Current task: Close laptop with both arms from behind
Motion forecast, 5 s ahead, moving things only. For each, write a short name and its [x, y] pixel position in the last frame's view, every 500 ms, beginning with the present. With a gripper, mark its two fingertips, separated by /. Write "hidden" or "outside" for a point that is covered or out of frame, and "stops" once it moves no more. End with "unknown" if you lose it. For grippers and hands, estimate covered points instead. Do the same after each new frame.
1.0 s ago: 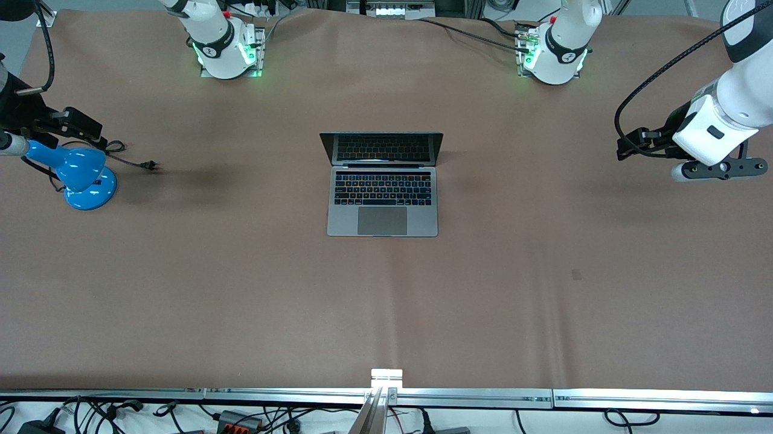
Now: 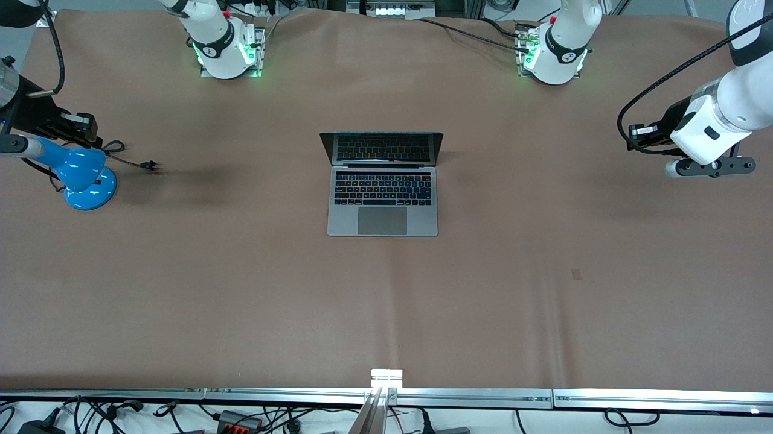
silver laptop: [382, 184] [382, 184] [382, 184] [382, 184] [382, 184] [382, 199] stops
robot's left gripper: [627, 146]/[635, 146] [602, 144]/[603, 144] [508, 140]/[508, 140] [438, 107]/[438, 107] [424, 131]/[424, 131] [426, 164]/[427, 164] [428, 185]/[428, 185] [425, 200]/[425, 200] [430, 206]/[430, 206] [522, 196]/[525, 196] [651, 177]/[679, 178]
robot's right gripper: [89, 144]/[101, 145] [118, 131]/[119, 131] [228, 127]/[228, 127] [320, 109]/[321, 109] [333, 128]/[333, 128] [337, 146]/[337, 146] [339, 179]/[339, 179] [342, 210]/[342, 210] [344, 217]/[344, 216] [298, 229]/[298, 229] [209, 222]/[211, 222]

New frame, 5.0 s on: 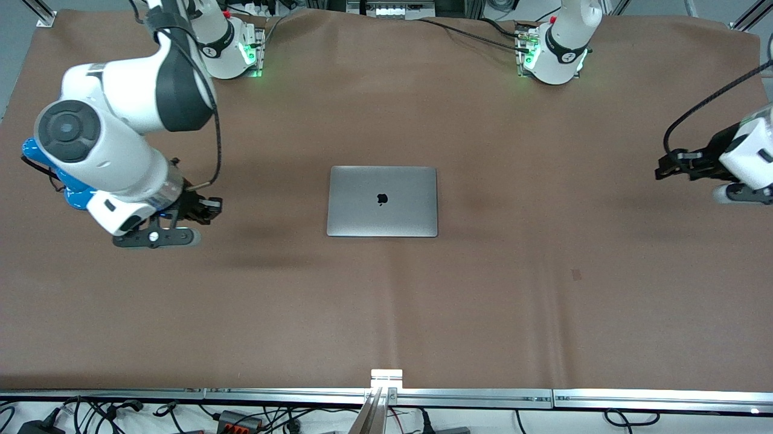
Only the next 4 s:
robot's left gripper: [656, 176]/[687, 176] [651, 168]/[697, 170] [651, 167]/[698, 169] stops
robot's right gripper: [204, 221]/[207, 221] [137, 220]/[172, 220] [70, 214]/[116, 216] [45, 203]/[93, 204] [60, 167]/[106, 168] [58, 157]/[105, 158] stops

